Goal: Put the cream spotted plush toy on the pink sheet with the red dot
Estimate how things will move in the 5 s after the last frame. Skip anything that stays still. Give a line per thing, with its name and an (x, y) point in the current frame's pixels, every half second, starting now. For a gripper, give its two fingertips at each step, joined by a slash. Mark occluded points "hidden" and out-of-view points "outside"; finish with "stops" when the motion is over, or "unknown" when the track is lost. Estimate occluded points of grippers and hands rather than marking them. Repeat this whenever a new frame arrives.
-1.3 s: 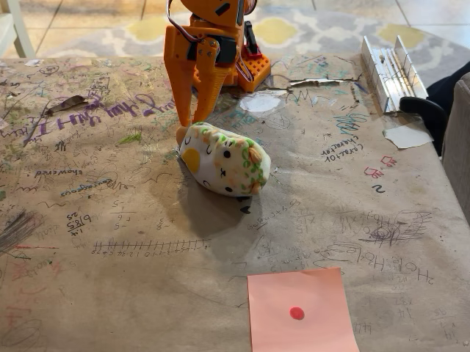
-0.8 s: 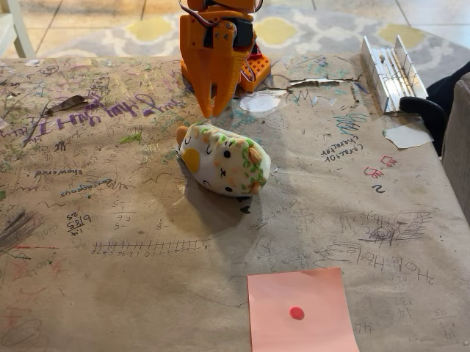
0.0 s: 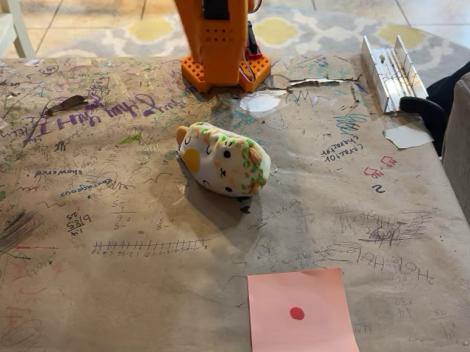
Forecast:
cream spotted plush toy: (224, 160) (225, 171) (226, 182) (224, 182) (195, 133) (198, 160) (210, 208) (222, 257) (225, 266) stops
gripper: (205, 64)/(219, 64) (160, 157)/(208, 166) (195, 192)/(213, 193) (205, 190)/(208, 191) (187, 135)/(190, 136) (190, 64)/(193, 64) (217, 140)/(225, 140) (218, 203)/(265, 211) (179, 105)/(180, 105) (187, 130)/(187, 131) unknown

